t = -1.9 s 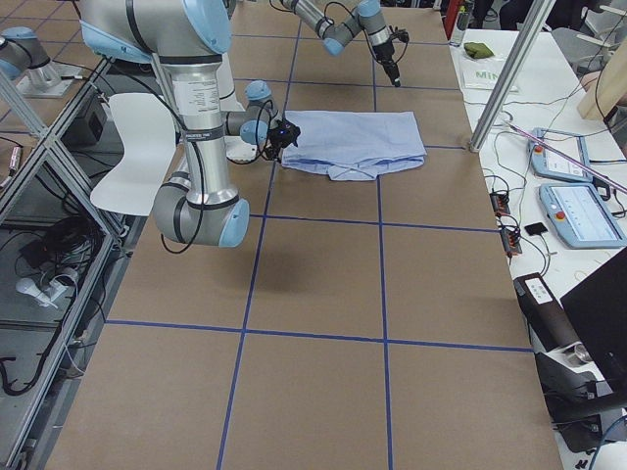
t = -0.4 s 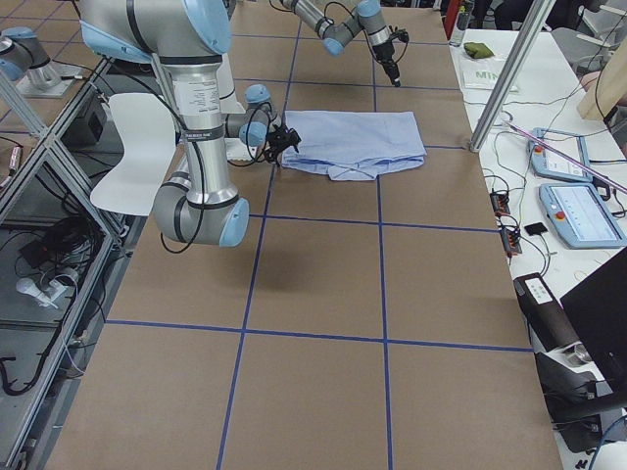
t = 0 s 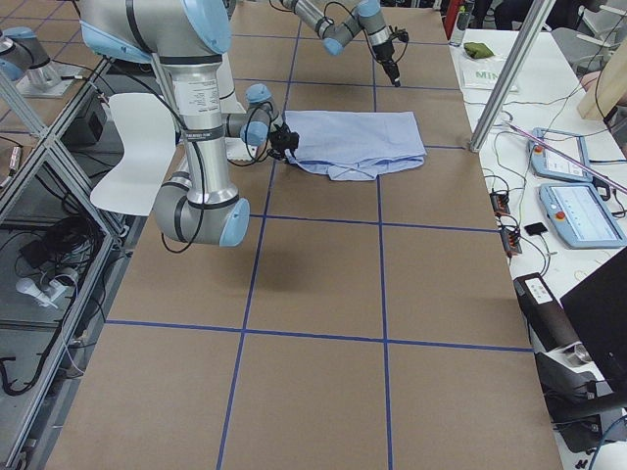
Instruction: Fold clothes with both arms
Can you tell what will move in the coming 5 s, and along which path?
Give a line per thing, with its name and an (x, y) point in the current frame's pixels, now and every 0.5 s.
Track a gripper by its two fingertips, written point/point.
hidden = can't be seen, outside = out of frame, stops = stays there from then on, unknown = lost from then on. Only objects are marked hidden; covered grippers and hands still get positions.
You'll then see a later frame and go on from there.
robot's left gripper: (394, 84)/(398, 87) (391, 85)/(394, 87) (343, 95)/(347, 96) (300, 108)/(304, 110) (288, 110)/(292, 112) (284, 110)/(288, 112) (281, 112)/(284, 114) (282, 110)/(282, 110) (280, 85)/(281, 85) (306, 71)/(306, 71) (338, 76)/(338, 76)
robot's right gripper: (295, 157)/(287, 163) (293, 154)/(292, 154) (287, 149)/(286, 149) (286, 148)/(285, 148) (286, 147)/(285, 148) (286, 148)/(285, 148) (286, 148)/(285, 149) (287, 147)/(286, 148) (283, 130)/(282, 131) (308, 117)/(307, 118) (347, 122)/(346, 122)

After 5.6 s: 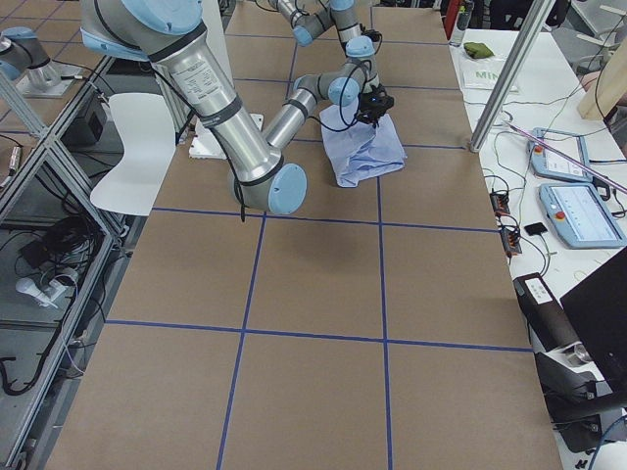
robot's left gripper: (363, 88)/(363, 88) (386, 97)/(386, 97) (405, 84)/(410, 86) (405, 70)/(408, 73) (405, 38)/(404, 42) (394, 4)/(391, 8) outside outside outside outside outside
robot's right gripper: (375, 127)/(374, 127) (399, 139)/(390, 144) (425, 136)/(406, 149) (430, 151)/(414, 168) (428, 176)/(419, 199) (390, 214)/(387, 240) (359, 264)/(358, 295) (345, 292)/(342, 325) (338, 304)/(333, 338) (351, 290)/(345, 323) (345, 280)/(343, 310)

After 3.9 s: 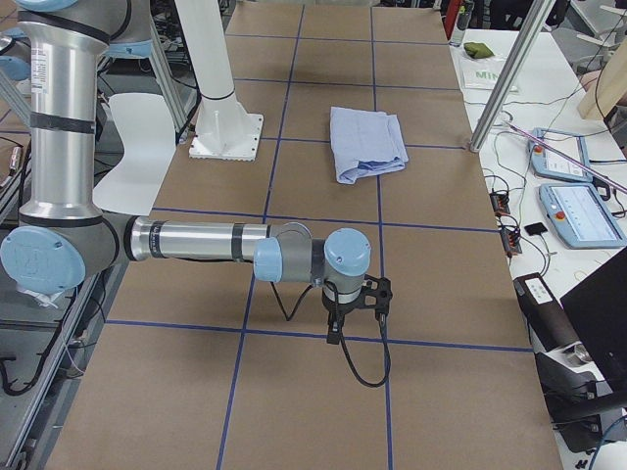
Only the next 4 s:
robot's right gripper: (338, 302)/(334, 336) (350, 293)/(343, 326) (347, 281)/(343, 312) (341, 280)/(341, 311) (339, 281)/(339, 312) (341, 283)/(340, 315) (340, 286)/(339, 319) (339, 290)/(338, 323) (338, 292)/(337, 324)

